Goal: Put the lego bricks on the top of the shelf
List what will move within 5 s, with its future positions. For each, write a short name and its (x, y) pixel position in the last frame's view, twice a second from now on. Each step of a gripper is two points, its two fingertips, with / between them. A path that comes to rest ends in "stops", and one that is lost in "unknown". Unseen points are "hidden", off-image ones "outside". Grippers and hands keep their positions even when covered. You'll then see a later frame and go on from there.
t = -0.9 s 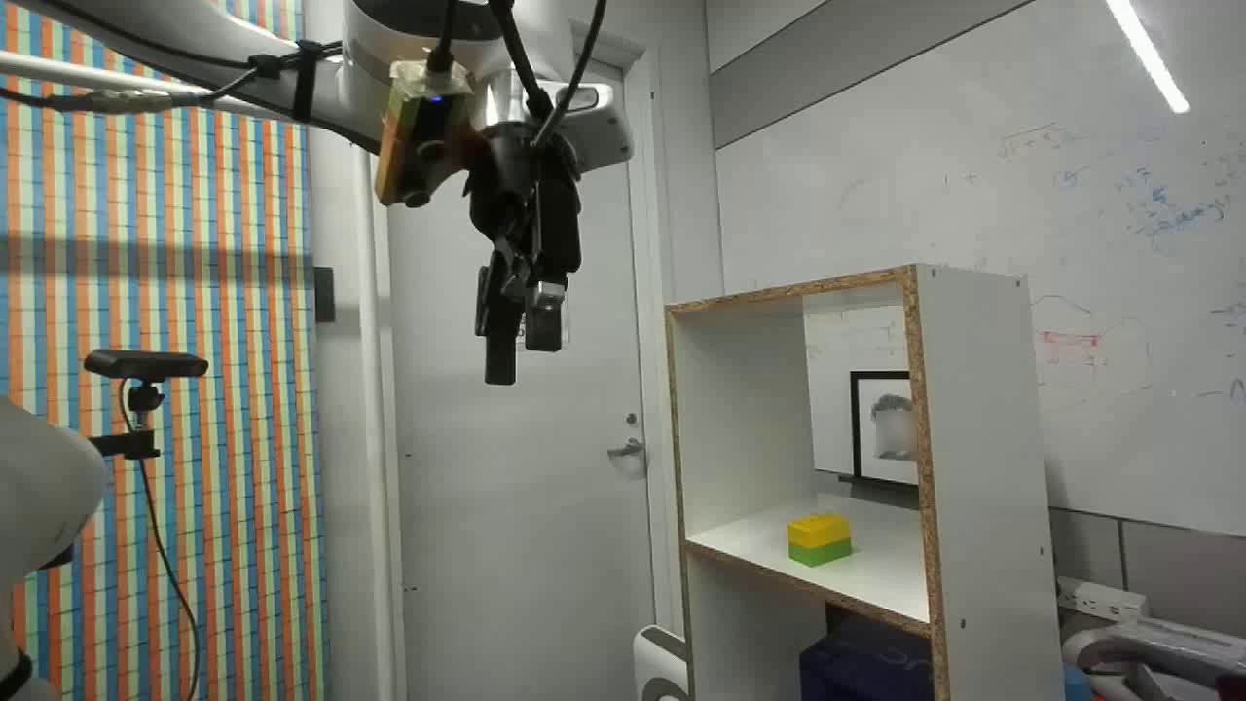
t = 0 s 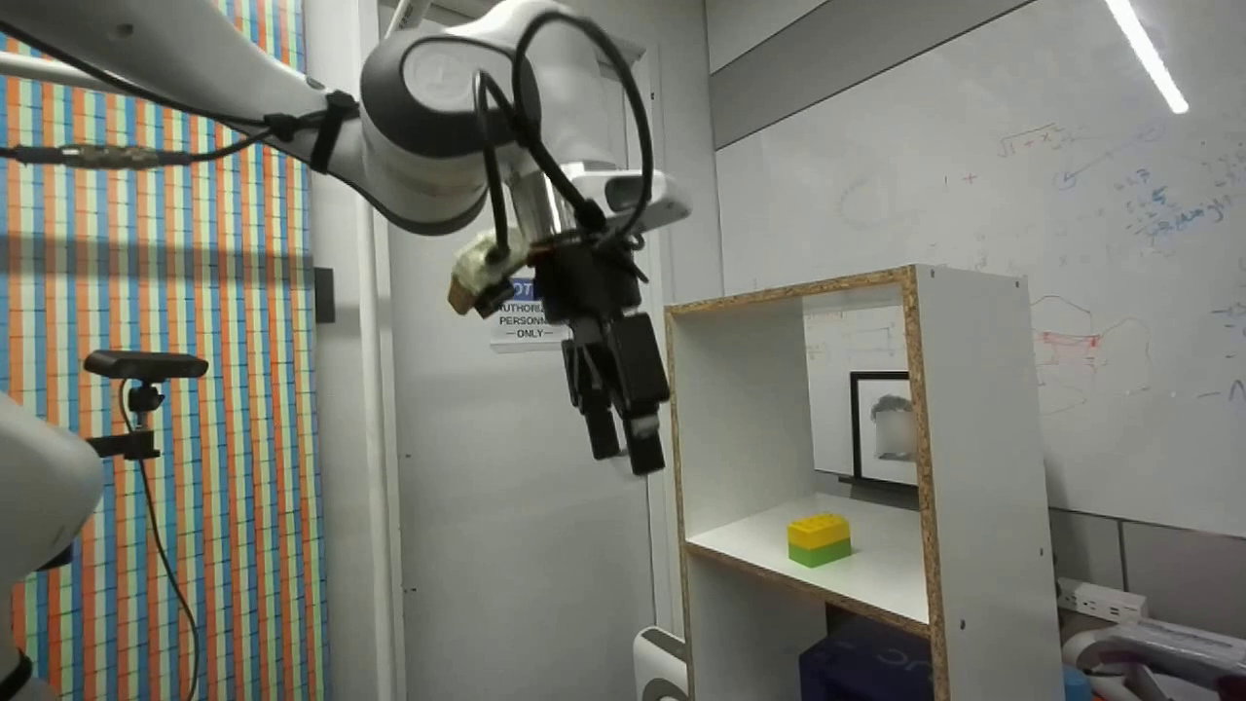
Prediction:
yellow and green lego bricks: (820, 539) (820, 539) (820, 539) (825, 541) (823, 529) (776, 424) (729, 318) (767, 185) (825, 248) (833, 260) (833, 262)
gripper: (651, 467)/(610, 457) (727, 539)/(687, 500) (793, 541)/(749, 503) (838, 557)/(794, 521) (831, 561)/(813, 545) (748, 557)/(732, 542) (721, 359)/(707, 352) (764, 191)/(752, 189) (830, 266)/(820, 260) (819, 255)/(806, 251) (704, 193)/(696, 215)

